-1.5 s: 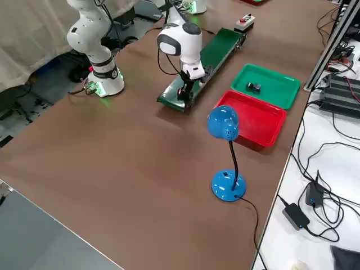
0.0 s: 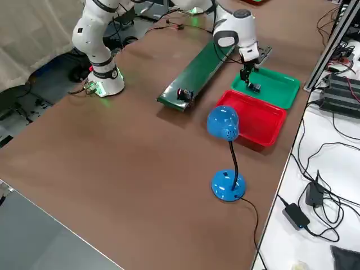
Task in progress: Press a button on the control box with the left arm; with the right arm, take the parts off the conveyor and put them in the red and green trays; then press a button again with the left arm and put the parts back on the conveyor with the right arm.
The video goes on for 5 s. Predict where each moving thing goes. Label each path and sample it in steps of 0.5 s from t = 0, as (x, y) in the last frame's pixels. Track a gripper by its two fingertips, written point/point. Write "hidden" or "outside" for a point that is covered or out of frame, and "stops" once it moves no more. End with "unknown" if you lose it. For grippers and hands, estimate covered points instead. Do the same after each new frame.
black push-button part with green cap: (254, 87) (254, 87) (254, 87) (254, 87) (254, 87) (253, 85) (248, 67) (240, 55) (231, 49) (223, 44) (221, 45)
robot's right gripper: (248, 82)/(256, 71) (248, 86)/(257, 75) (251, 88)/(259, 77) (253, 89)/(258, 82) (254, 89)/(258, 84) (253, 88)/(256, 83) (249, 73)/(252, 69) (231, 51)/(235, 47) (220, 44)/(225, 41) (220, 44)/(224, 40) (221, 51)/(225, 47)

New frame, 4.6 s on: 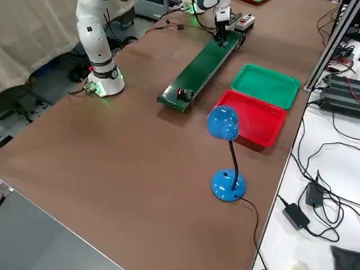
black push-button part with green cap: (221, 43) (221, 45) (222, 48) stops
robot's right gripper: (220, 46)/(225, 42) (221, 52)/(225, 48) (220, 53)/(228, 46) (234, 47)/(243, 39) (230, 40)/(242, 30) (211, 24)/(225, 11) (201, 33)/(214, 20) (199, 32)/(213, 18) (193, 34)/(208, 20) stops

